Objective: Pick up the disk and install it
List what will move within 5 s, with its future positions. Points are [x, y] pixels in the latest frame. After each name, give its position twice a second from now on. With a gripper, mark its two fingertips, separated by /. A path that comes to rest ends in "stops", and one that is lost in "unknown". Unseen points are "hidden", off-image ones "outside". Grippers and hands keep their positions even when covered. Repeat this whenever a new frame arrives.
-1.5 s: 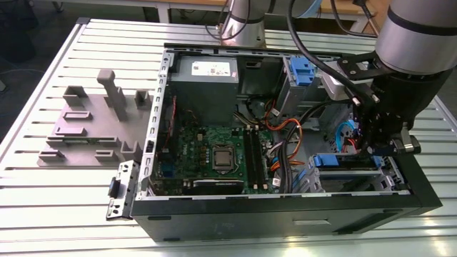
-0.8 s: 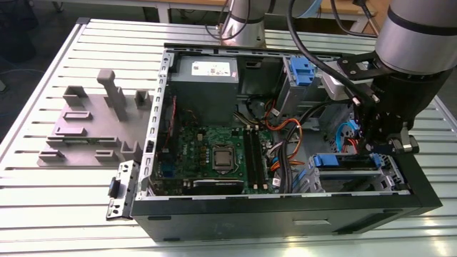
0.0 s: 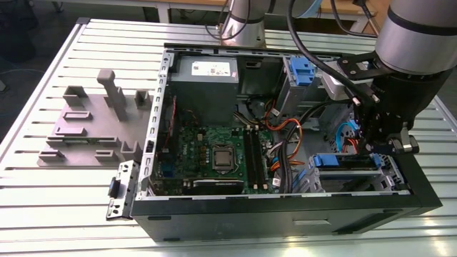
black robot gripper: [356, 136]/[359, 153] [355, 137]/[358, 152] [355, 137]/[356, 152] [354, 137]/[355, 151] [352, 136]/[352, 150] [353, 134]/[353, 147] [355, 130]/[355, 144] [357, 126]/[357, 140] [358, 124]/[358, 138] stops

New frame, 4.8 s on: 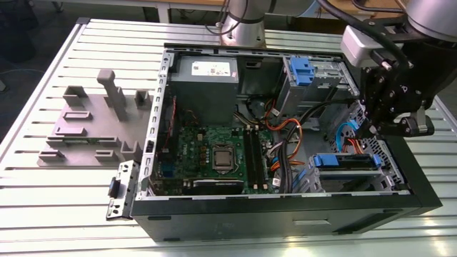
black robot gripper: [359, 122]/[359, 136] [358, 122]/[358, 136] [358, 122]/[358, 136] [358, 122]/[358, 136] [357, 123]/[357, 136] [356, 123]/[357, 137] [353, 123]/[358, 137] stops

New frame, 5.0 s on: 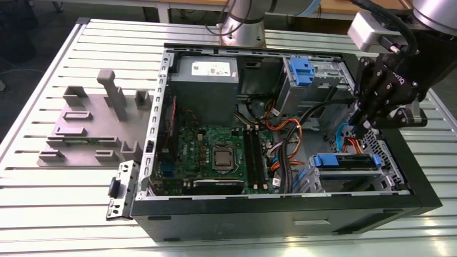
black robot gripper: [350, 123]/[356, 136] [350, 126]/[356, 138] [350, 128]/[355, 140] [349, 130]/[355, 141] [349, 132]/[354, 142] [348, 133]/[353, 143] [348, 134]/[353, 143] [348, 136]/[352, 143] [346, 138]/[350, 143] stops

